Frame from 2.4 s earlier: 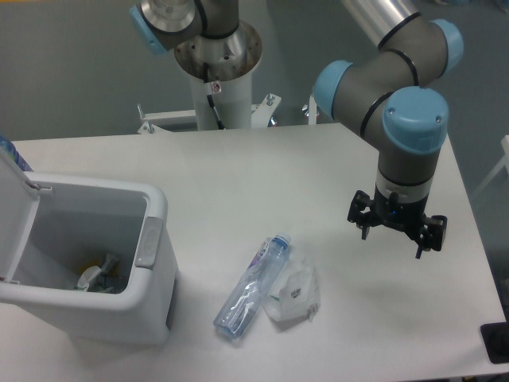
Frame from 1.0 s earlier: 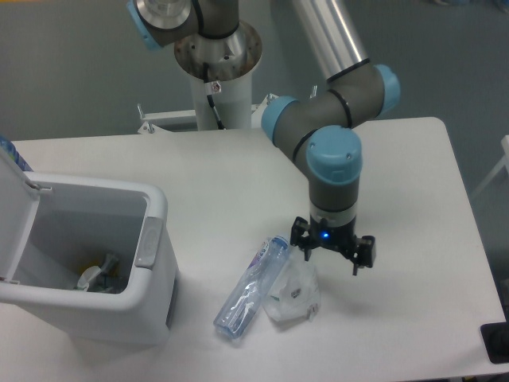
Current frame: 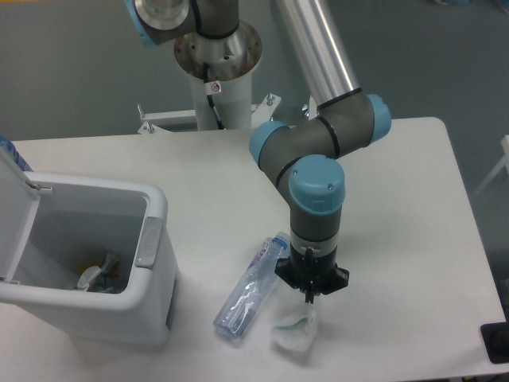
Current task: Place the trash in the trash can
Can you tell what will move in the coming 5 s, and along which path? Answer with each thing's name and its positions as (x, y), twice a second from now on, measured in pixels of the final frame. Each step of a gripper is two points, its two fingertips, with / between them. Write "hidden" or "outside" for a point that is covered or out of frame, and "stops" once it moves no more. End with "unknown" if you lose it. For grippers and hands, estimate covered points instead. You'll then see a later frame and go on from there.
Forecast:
crumpled white plastic wrapper: (296, 328) (289, 338) (273, 327) (185, 286) (130, 271) (118, 273) stops
gripper: (315, 297)/(315, 297) (300, 314)/(300, 314) (299, 306)/(299, 306) (228, 247)/(228, 247) (120, 207)/(117, 205) (150, 225)/(90, 189) (254, 301)/(193, 274) (315, 323)/(264, 307) (285, 333)/(237, 319) (260, 335)/(217, 317) (258, 333)/(217, 316)

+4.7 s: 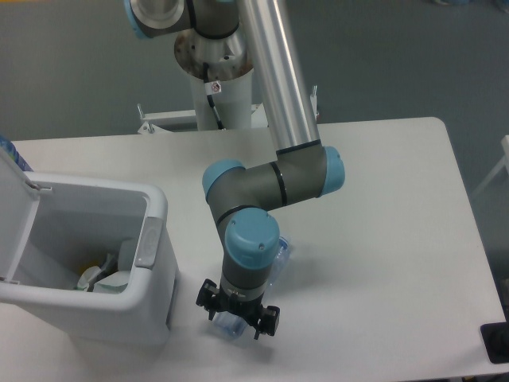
clear plastic bottle: (253, 287) (254, 289) (262, 298) (269, 307) (246, 296) (175, 262) (99, 243) (74, 245) (90, 241) (95, 242) (95, 242)
gripper: (254, 335)/(213, 317) (256, 333)/(220, 317) (244, 332)/(228, 324) (271, 338)/(253, 331) (276, 342)/(252, 332) (174, 288)/(145, 267) (83, 269)/(55, 243) (61, 288)/(11, 232) (92, 278)/(37, 219) (262, 278)/(197, 245) (373, 267)/(319, 251)

